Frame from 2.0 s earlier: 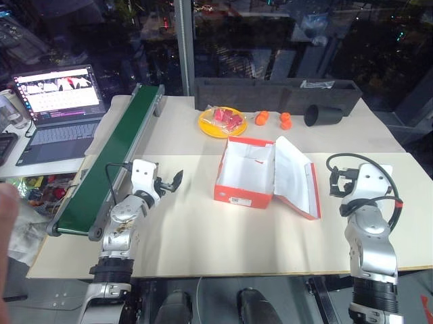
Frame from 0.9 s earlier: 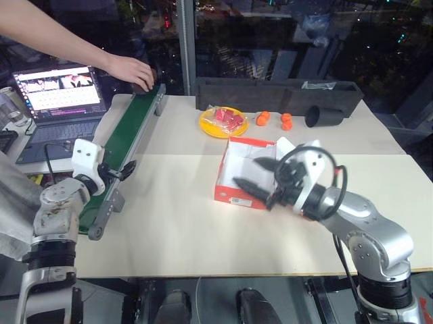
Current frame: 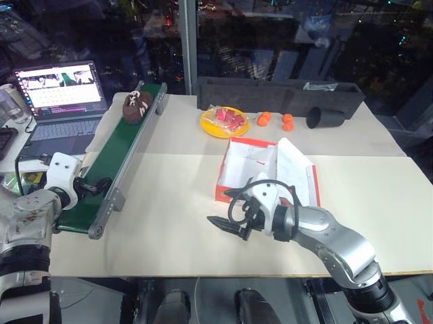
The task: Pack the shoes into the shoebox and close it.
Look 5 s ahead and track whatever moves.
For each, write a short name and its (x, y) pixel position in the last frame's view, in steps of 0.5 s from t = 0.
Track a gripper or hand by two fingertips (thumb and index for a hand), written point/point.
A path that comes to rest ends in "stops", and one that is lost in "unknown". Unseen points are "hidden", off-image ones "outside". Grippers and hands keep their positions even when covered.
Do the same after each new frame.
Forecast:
brown shoe with white stripes: (137, 107) (128, 123) (115, 143) (111, 155) (145, 143) (216, 118) (219, 122) (231, 126) (247, 142) (262, 158) (273, 171)
left gripper: (85, 170)/(111, 180) (85, 169)/(111, 179) (84, 166)/(111, 176) (91, 161)/(117, 174) (130, 150)/(153, 160) (205, 133)/(226, 139) (207, 136)/(228, 143) (216, 144)/(237, 151) (220, 151)/(240, 165) (224, 158)/(242, 179) (227, 165)/(243, 188)
right gripper: (206, 217)/(223, 193) (208, 220)/(223, 194) (208, 220)/(224, 195) (209, 215)/(226, 191) (217, 183)/(231, 171) (233, 118)/(238, 135) (232, 102)/(236, 124) (223, 123)/(230, 136) (238, 140)/(245, 149) (253, 157)/(259, 163) (263, 173)/(269, 177)

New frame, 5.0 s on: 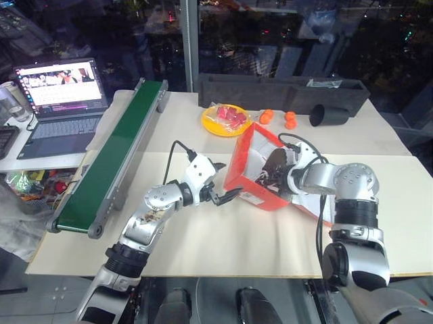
brown shoe with white stripes: (273, 171) (267, 173) (260, 174) (255, 174) (260, 174) stops
brown shoe with white stripes: hidden hidden (112, 78) (147, 81) (146, 95) (136, 111) (126, 128) (118, 144) (116, 145) (125, 143) (202, 113)
left gripper: (227, 165)/(243, 188) (209, 161)/(228, 180) (169, 153)/(195, 162) (110, 148)/(137, 152) (99, 158)/(125, 163) (99, 154)/(124, 160) (99, 149)/(124, 157) (103, 154)/(127, 163) (106, 155)/(124, 163) (114, 160)/(135, 169) (189, 124)/(202, 125)
right gripper: (263, 173)/(269, 177) (250, 180)/(257, 177) (229, 200)/(239, 180) (219, 215)/(230, 188) (216, 215)/(230, 190) (216, 213)/(231, 189) (216, 211)/(232, 189) (215, 210)/(232, 188) (214, 210)/(231, 188) (214, 200)/(235, 181) (233, 131)/(241, 143)
human hand: outside outside (111, 101)/(118, 94) (137, 101)/(142, 95) (54, 146)/(65, 136) outside outside outside outside outside outside

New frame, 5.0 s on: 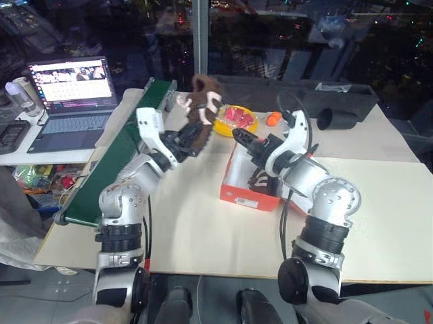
brown shoe with white stripes: (202, 113) (221, 114) (224, 132) (216, 127) (228, 130) (228, 132) (227, 134) (231, 133) (255, 154) (240, 162) (236, 166)
left gripper: (189, 124)/(202, 125) (208, 123)/(221, 126) (212, 138)/(223, 142) (202, 135)/(213, 138) (216, 137)/(227, 140) (216, 139)/(227, 143) (216, 140)/(227, 144) (217, 140)/(229, 144) (220, 154)/(232, 161) stops
right gripper: (233, 131)/(241, 143) (229, 126)/(234, 136) (225, 117)/(232, 134) (232, 123)/(239, 138) (228, 124)/(233, 136) (228, 128)/(235, 134) (228, 131)/(235, 132) (233, 130)/(239, 132) (258, 150)/(265, 151) (242, 158)/(248, 157) (237, 161)/(242, 159)

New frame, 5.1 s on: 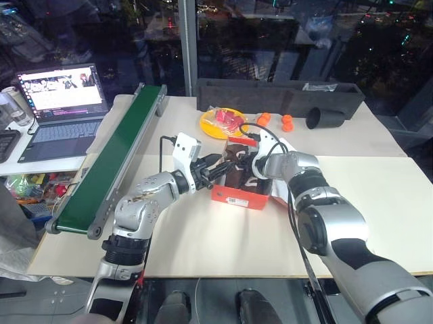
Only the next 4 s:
brown shoe with white stripes: (253, 176) (254, 176) (257, 176) (257, 175) (257, 175) (257, 174) (258, 170) (258, 169) hidden
orange shoebox with hinged lid: (263, 177) (264, 178) (267, 177) (267, 177) (267, 176) (268, 174) (273, 164) (258, 156) (251, 167)
left gripper: (222, 155)/(234, 163) (224, 156)/(234, 163) (220, 158)/(229, 167) (213, 163)/(222, 175) (216, 169)/(223, 182) (219, 174)/(224, 188) stops
right gripper: (236, 162)/(242, 159) (239, 155)/(246, 150) (254, 147)/(262, 147) (272, 165)/(281, 168) (280, 186)/(289, 186) (292, 201)/(302, 199) (319, 178)/(326, 175) (304, 128)/(313, 124) (250, 159)/(256, 157)
human hand: outside outside outside outside outside outside outside (42, 160)/(49, 151) (73, 152)/(73, 144)

